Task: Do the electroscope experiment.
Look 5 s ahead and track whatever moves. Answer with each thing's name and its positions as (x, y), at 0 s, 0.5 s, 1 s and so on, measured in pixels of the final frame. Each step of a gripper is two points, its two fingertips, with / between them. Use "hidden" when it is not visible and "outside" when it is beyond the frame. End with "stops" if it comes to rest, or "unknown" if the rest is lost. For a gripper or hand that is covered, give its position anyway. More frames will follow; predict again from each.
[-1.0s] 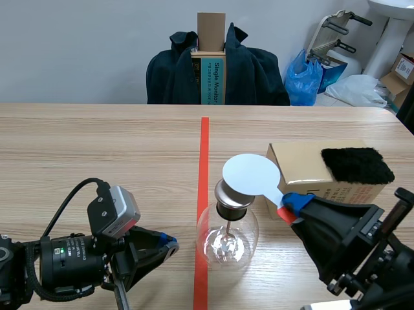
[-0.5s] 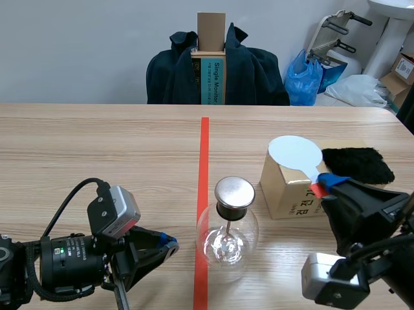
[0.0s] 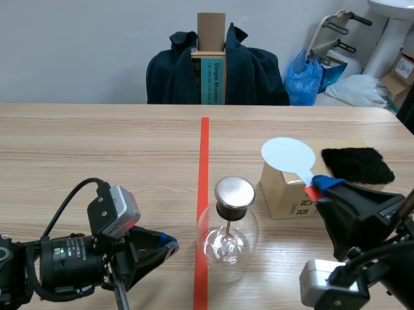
white round paddle with red-taped handle: (292, 161) (254, 184) (243, 192) (261, 179) (307, 152) (352, 125) (347, 132) (313, 168) (317, 169) stops
robot's left gripper: (173, 244)/(173, 244) (173, 244)/(173, 244) (173, 244)/(173, 244) (173, 244)/(173, 244) (173, 244)/(173, 244) (169, 245)/(169, 245) (121, 246)/(121, 246) (96, 204)/(128, 283) stops
robot's right gripper: (312, 188)/(313, 187) (281, 211)/(281, 210) (272, 222)/(272, 221) (292, 201)/(292, 200) (364, 160)/(364, 159) outside (341, 149)/(342, 148) (326, 188)/(327, 187) (325, 201)/(339, 172) (351, 242)/outside (351, 196)/outside

